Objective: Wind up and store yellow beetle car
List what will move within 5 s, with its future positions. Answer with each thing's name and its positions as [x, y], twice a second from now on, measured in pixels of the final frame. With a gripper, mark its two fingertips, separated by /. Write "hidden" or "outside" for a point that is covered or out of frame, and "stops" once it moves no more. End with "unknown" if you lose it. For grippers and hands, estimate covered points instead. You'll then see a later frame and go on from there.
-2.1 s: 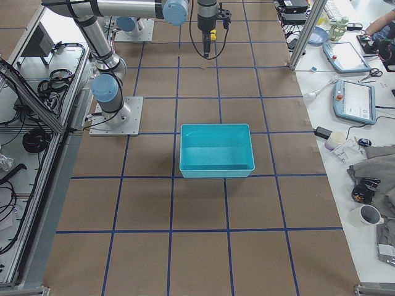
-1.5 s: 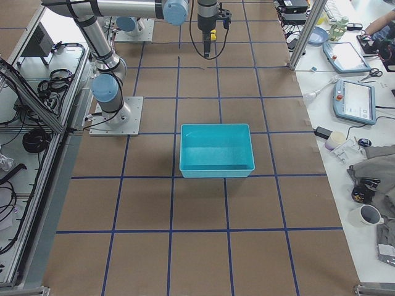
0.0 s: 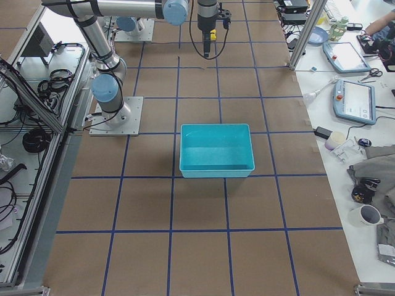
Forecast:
robot's left gripper: outside outside outside outside outside [212, 2]/[204, 7] [217, 17]/[205, 18] [220, 24]/[208, 24] [220, 29]/[208, 29] [219, 31]/[208, 32] [218, 33]/[207, 33]

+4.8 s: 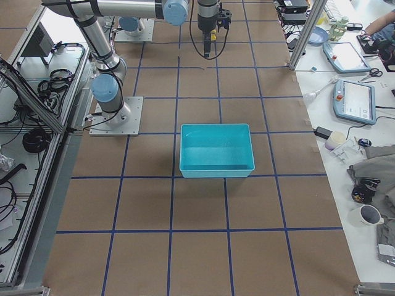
yellow beetle toy car: [213, 35] [213, 35] [213, 35] [213, 34] [213, 34] hidden hidden hidden hidden hidden [217, 91]
robot's left gripper: [218, 32]/[207, 33] [217, 33]/[208, 33] [217, 33]/[209, 33] [216, 33]/[210, 33] [216, 30]/[210, 30] [215, 25]/[209, 25] [214, 22]/[209, 22] [214, 21]/[209, 21] [217, 19]/[208, 19] [219, 17]/[208, 18] [225, 13]/[214, 15]

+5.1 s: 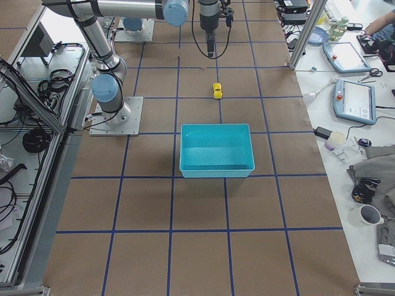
yellow beetle toy car: [217, 91] [219, 101] [220, 111] [221, 121] [222, 122] [222, 122] [222, 122] [222, 122] [223, 122] [224, 117] [227, 108]
robot's left gripper: [226, 12]/[214, 14] [223, 4]/[214, 10] outside outside stops
robot's right gripper: [210, 45]/[211, 57] [212, 48]/[212, 60] [217, 62]/[219, 72] [217, 75]/[228, 84] [213, 91]/[228, 98] [215, 108]/[231, 113] [216, 114]/[231, 120] [214, 119]/[229, 125] [215, 122]/[227, 127] [219, 119]/[226, 122] [225, 103]/[233, 106]

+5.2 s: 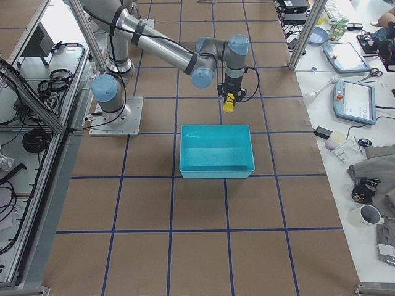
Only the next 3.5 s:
yellow beetle toy car: [229, 103] [223, 125] [217, 147] [214, 152] [215, 153] stops
robot's right gripper: [226, 98]/[235, 101] [220, 118]/[229, 121] [211, 145]/[220, 147] [209, 151]/[217, 154] [212, 141]/[229, 148] [224, 115]/[236, 127] [226, 87]/[225, 100] [217, 57]/[212, 69]

